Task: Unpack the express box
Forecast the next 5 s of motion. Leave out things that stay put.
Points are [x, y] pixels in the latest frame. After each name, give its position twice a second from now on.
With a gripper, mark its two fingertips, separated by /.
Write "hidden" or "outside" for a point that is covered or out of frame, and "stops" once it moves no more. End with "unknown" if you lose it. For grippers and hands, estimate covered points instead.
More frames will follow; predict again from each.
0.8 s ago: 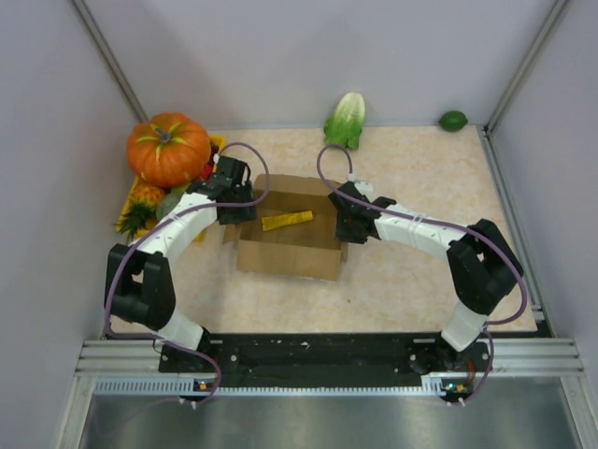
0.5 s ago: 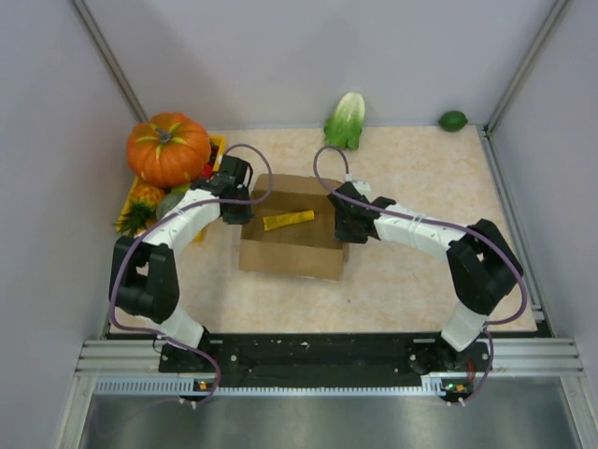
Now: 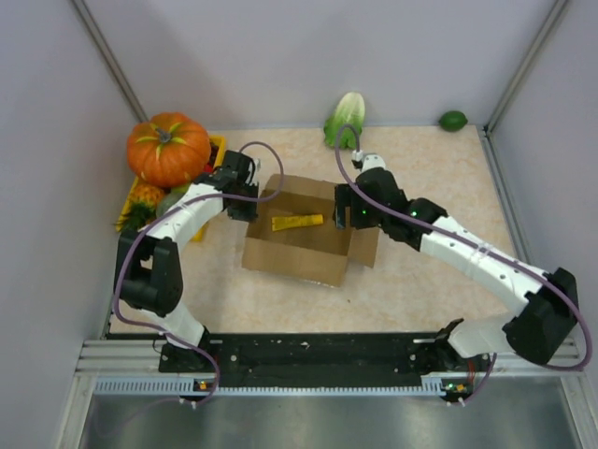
brown cardboard box: [304, 230] [315, 254] [318, 255] stops
yellow tube: [297, 222] [314, 238] [315, 240] [316, 241] [317, 241] [316, 242] [316, 243] [318, 247] [325, 221] [380, 201] [397, 208]
robot's left gripper: [254, 220]/[254, 220] [270, 222]/[270, 222] [271, 222]/[274, 224] [254, 213]/[273, 221] [218, 222]/[241, 219] [213, 224]/[234, 218] [214, 225]/[234, 218] [216, 226]/[236, 219] [212, 217]/[232, 211] [215, 210]/[235, 205] [218, 212]/[237, 207]
robot's right gripper: [334, 216]/[360, 212] [319, 237]/[334, 225] [316, 251]/[329, 239] [312, 246]/[325, 235] [311, 247]/[324, 237] [311, 247]/[323, 237] [311, 249]/[323, 238] [316, 249]/[322, 244] [322, 226]/[327, 223] [388, 188]/[394, 187] [390, 213]/[404, 212]

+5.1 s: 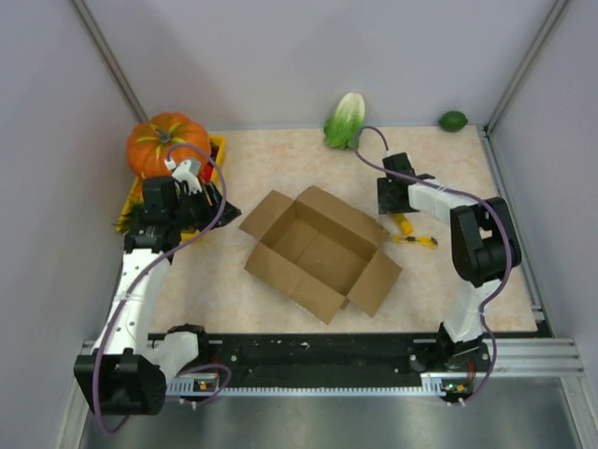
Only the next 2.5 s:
brown cardboard box: [320, 255] [320, 255] [314, 252] [308, 247] stops
robot's left gripper: [228, 214]/[240, 211] [272, 262]/[272, 262] [271, 271]/[271, 271] [275, 223]/[275, 222] [241, 213]/[268, 204] [210, 206]/[241, 198]
robot's right gripper: [387, 211]/[407, 210] [379, 200]/[394, 199] [354, 232]/[366, 230] [346, 246]/[358, 244] [358, 226]/[382, 225] [411, 205]/[450, 212]

